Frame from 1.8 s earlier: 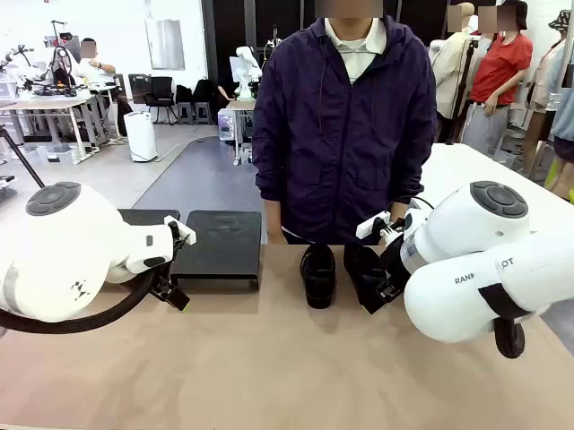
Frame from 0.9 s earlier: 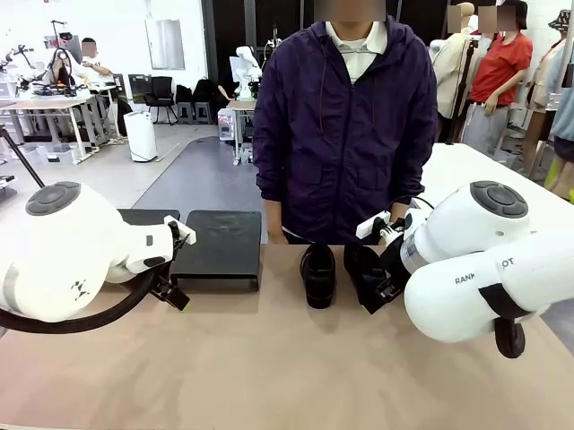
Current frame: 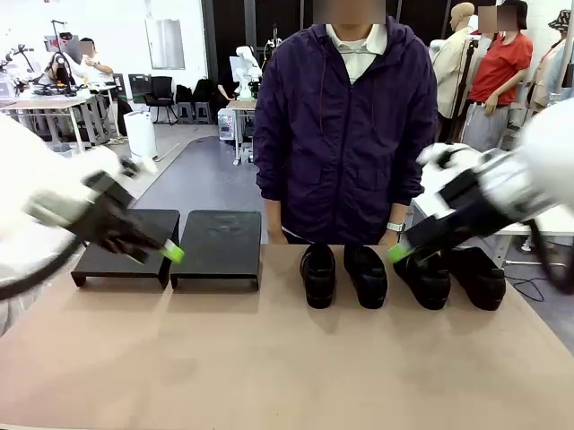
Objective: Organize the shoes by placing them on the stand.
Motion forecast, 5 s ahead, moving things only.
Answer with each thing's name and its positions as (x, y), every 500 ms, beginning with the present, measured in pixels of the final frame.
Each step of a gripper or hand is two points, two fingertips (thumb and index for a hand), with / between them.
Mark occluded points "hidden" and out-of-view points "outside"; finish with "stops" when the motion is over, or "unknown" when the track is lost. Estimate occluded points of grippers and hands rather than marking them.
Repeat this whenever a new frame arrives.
black leather shoe: (318, 275) (318, 275) (318, 275) (318, 275) (318, 275) (318, 275) (318, 264) (319, 238) (321, 192) (320, 183) (318, 182)
hand on the left: (288, 250)/(280, 261) (287, 250)/(279, 261) (286, 250)/(277, 261) (285, 249)/(277, 260) (282, 249)/(274, 259) (280, 249)/(272, 259) (278, 249)/(270, 260) (275, 250)/(267, 261) (271, 251)/(263, 262) (266, 251)/(258, 262) (263, 251)/(255, 262)
hand on the right: (378, 248)/(385, 260) (376, 248)/(383, 259) (374, 245)/(379, 257) (349, 223)/(347, 235) (327, 234)/(335, 253) (325, 259)/(338, 285) (328, 252)/(336, 280) (330, 222)/(336, 252) (332, 172)/(336, 205) (331, 162)/(335, 196) (329, 161)/(334, 195)
robot's left gripper: (171, 255)/(142, 257) (2, 225)/outside outside stops
robot's right gripper: (424, 254)/(398, 252) outside/(559, 204) outside outside outside outside outside/(535, 210) (505, 220)/(463, 222) (485, 234)/(446, 237) (555, 242)/(514, 235) (572, 252)/(529, 243)

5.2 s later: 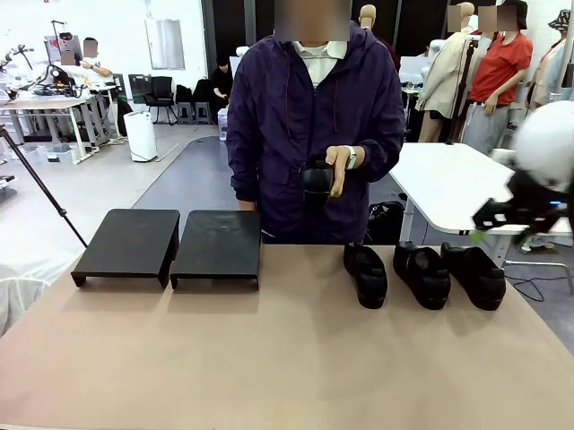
black leather shoe: (317, 183) (317, 184) (319, 185) (328, 184) (330, 183) (330, 183) (328, 181) (330, 180) stops
black leather shoe: (422, 275) (422, 275) (422, 275) (422, 275) (422, 275) (422, 275) (422, 275) (424, 274) (423, 275) (465, 252) (493, 288)
brown wooden shoe brush: hidden hidden hidden hidden hidden (281, 197) (315, 144) (320, 150) (320, 153) (317, 162) (320, 156)
hand on the left: (262, 252)/(254, 262) (262, 252)/(254, 262) (265, 251)/(257, 262) (272, 249)/(264, 260) (273, 245)/(265, 257) (290, 193)/(283, 205) (316, 141)/(320, 138) (321, 141)/(329, 136) (323, 144)/(331, 142) (323, 152)/(333, 149) (325, 148)/(335, 145)
hand on the right: (328, 162)/(333, 196) (329, 163)/(333, 197) (331, 165)/(335, 199) (342, 163)/(344, 198) (343, 163)/(346, 198) (345, 163)/(348, 199) (343, 163)/(345, 197) (345, 162)/(348, 197) stops
robot's right gripper: (511, 244)/(473, 239) (466, 238)/(430, 240) (464, 241)/(429, 243) (462, 251)/(428, 251) (458, 258)/(424, 258) (451, 264)/(427, 265) (443, 268)/(436, 268) (444, 270)/(443, 270) (441, 268)/(440, 268) (484, 248)/(483, 247) (516, 278)/(515, 278)

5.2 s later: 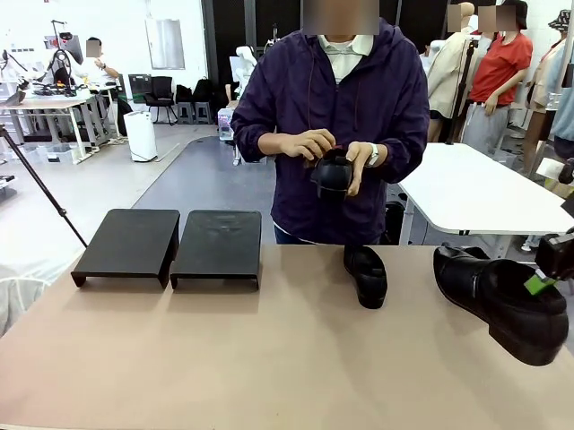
black leather shoe: (504, 303) (493, 307) (406, 341) (318, 374) (290, 374) (285, 368) stops
robot's right gripper: (528, 289)/(527, 289) (517, 294)/(516, 293) (436, 309)/(434, 309) (329, 369)/(327, 369) (308, 368)/(307, 367) (304, 368)/(301, 367) (314, 371)/(290, 364) (327, 356)/(283, 339) (449, 313)/(403, 295) outside/(558, 272) outside/(556, 273)

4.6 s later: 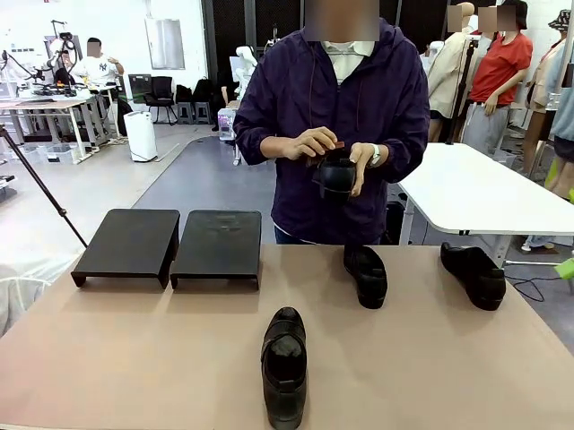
black leather shoe: (335, 177) (341, 178) (337, 177) (336, 176) (333, 175) (329, 174) (327, 171) (326, 175) (323, 200) (319, 244) (319, 266)
hand on the left: (327, 144)/(337, 142) (327, 150)/(336, 148) (326, 149)/(336, 147) (317, 145)/(326, 141) outside outside outside outside outside outside (268, 246)/(261, 257)
hand on the right: (352, 160)/(353, 195) (359, 162)/(361, 198) (356, 161)/(357, 196) (354, 160)/(355, 195) (350, 158)/(350, 193) (345, 156)/(345, 191) (343, 153)/(343, 188) (342, 158)/(342, 193) (338, 184)/(341, 218) (333, 231)/(338, 261) (332, 254)/(337, 283)
robot's left gripper: outside outside outside (11, 238)/outside (204, 255)/(171, 232) (260, 284)/(226, 257) (277, 289)/(234, 273) (289, 317)/(243, 310) (289, 329)/(242, 322) (283, 344)/(235, 343) (205, 321)/(157, 334)

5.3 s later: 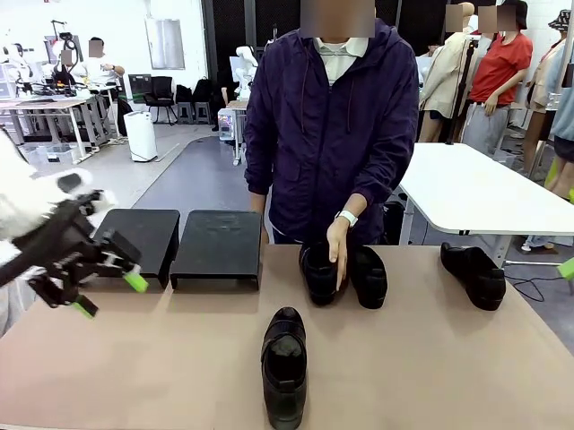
black leather shoe: (284, 368) (284, 368) (284, 368) (284, 368) (284, 368) (284, 368) (284, 368) (281, 361) (272, 345) (241, 324) (123, 288)
hand on the left: (268, 246)/(261, 257) (269, 246)/(261, 257) (270, 247)/(262, 257) (271, 247)/(263, 258) outside outside outside outside outside (267, 250)/(259, 261) (283, 248)/(275, 259)
hand on the right: (333, 261)/(337, 289) (331, 264)/(337, 291) (328, 245)/(335, 268) (334, 222)/(341, 241) (359, 238)/(365, 252) (370, 248)/(376, 259) (363, 246)/(368, 258) (360, 246)/(364, 257) (362, 247)/(367, 258) (366, 247)/(372, 258) (378, 246)/(384, 258)
robot's left gripper: (144, 292)/(99, 314) (160, 304)/(114, 323) (257, 348)/(207, 356) (274, 342)/(227, 343) (280, 361)/(233, 362) (279, 377)/(231, 376) (276, 382)/(237, 380) (267, 383)/(252, 382) (262, 383)/(260, 383) (230, 329)/(228, 329) (101, 305)/(98, 306)

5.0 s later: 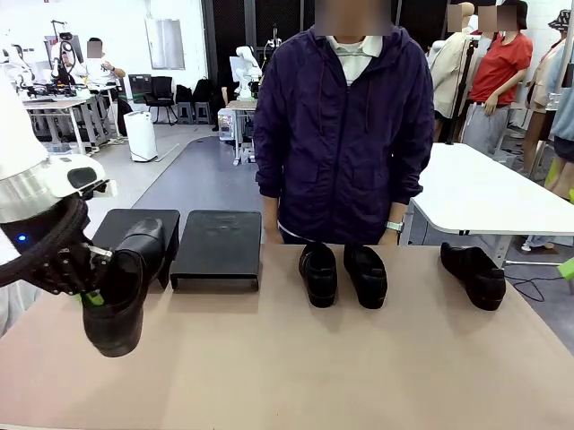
black leather shoe: (123, 288) (152, 287) (105, 248) (132, 242) (160, 236) (176, 223) (190, 225) (190, 226) (191, 227) (194, 231) (196, 237)
hand on the right: (378, 246)/(384, 258) (377, 245)/(382, 257) (372, 242)/(376, 254) (374, 227)/(374, 241) (375, 211)/(371, 229) (371, 242)/(387, 267) (371, 262)/(388, 286) (375, 265)/(390, 290) (378, 267)/(391, 292) stops
robot's left gripper: (101, 305)/(98, 306) (133, 311)/(130, 311) (76, 266)/(73, 266) (105, 260)/(103, 260) (141, 250)/(139, 250) (157, 239)/(156, 239) (174, 237)/(172, 237) (171, 240)/(170, 240) (176, 237)/(174, 237) (186, 235)/(174, 236) (190, 223)/(162, 229)

